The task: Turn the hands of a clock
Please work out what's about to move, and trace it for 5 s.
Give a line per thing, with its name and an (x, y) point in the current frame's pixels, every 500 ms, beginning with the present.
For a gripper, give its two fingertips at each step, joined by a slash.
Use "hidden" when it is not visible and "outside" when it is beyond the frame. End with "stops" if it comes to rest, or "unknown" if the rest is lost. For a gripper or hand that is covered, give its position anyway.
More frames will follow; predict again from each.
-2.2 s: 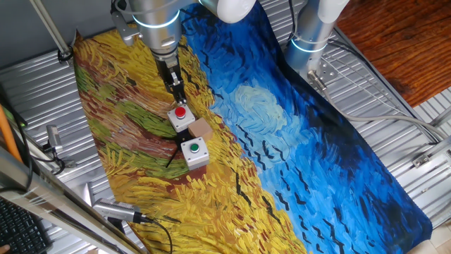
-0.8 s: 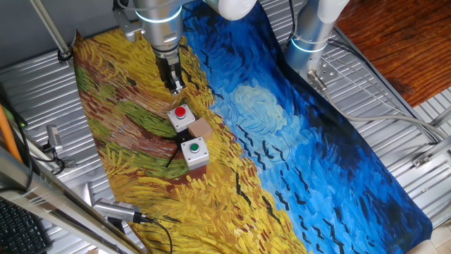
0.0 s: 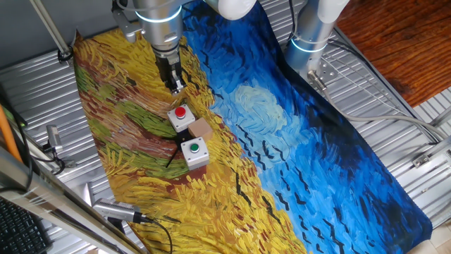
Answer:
gripper: (174, 94)/(174, 94) (173, 94)/(173, 94) (168, 99)/(168, 99) (152, 112)/(152, 112) (153, 114)/(153, 114) (154, 113)/(154, 113) (150, 121)/(150, 121) (146, 137)/(146, 137) (147, 138)/(147, 138) (151, 144)/(151, 144) (159, 157)/(159, 157)

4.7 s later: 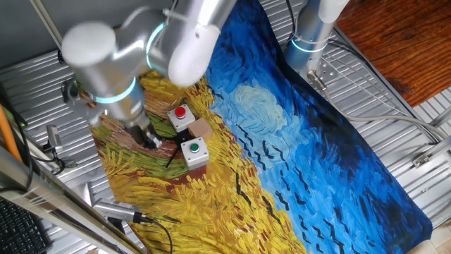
gripper: (153, 149)/(153, 149) (160, 158)/(160, 158) (161, 159)/(161, 159) (165, 163)/(165, 163) (169, 168)/(169, 168) (172, 166)/(172, 166) (172, 167)/(172, 167) (172, 170)/(172, 170) (173, 171)/(173, 171) (169, 165)/(169, 165) (169, 163)/(169, 163)

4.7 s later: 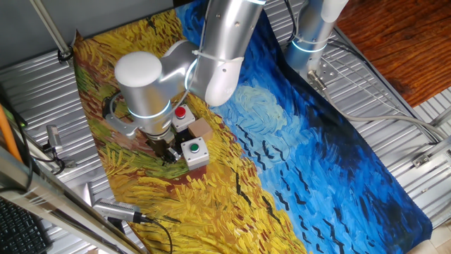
black clock hand: (171, 153) (170, 151) (168, 148) (166, 143) (166, 139) (167, 137) stops
gripper: (169, 163)/(169, 163) (168, 163)/(168, 163) (166, 157)/(166, 157) (164, 149)/(164, 149) (163, 144)/(163, 144) (164, 141)/(164, 141) (163, 139)/(163, 139) (158, 146)/(158, 146) (158, 148)/(158, 148) (161, 144)/(161, 144) (165, 139)/(165, 139)

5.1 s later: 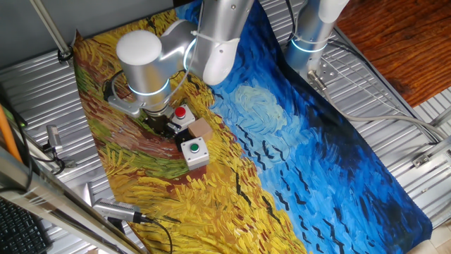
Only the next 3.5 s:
gripper: (166, 139)/(166, 139) (162, 139)/(162, 139) (163, 139)/(163, 139) (162, 139)/(162, 139) (159, 134)/(159, 134) (149, 114)/(149, 114) (152, 116)/(152, 116) (145, 116)/(145, 116)

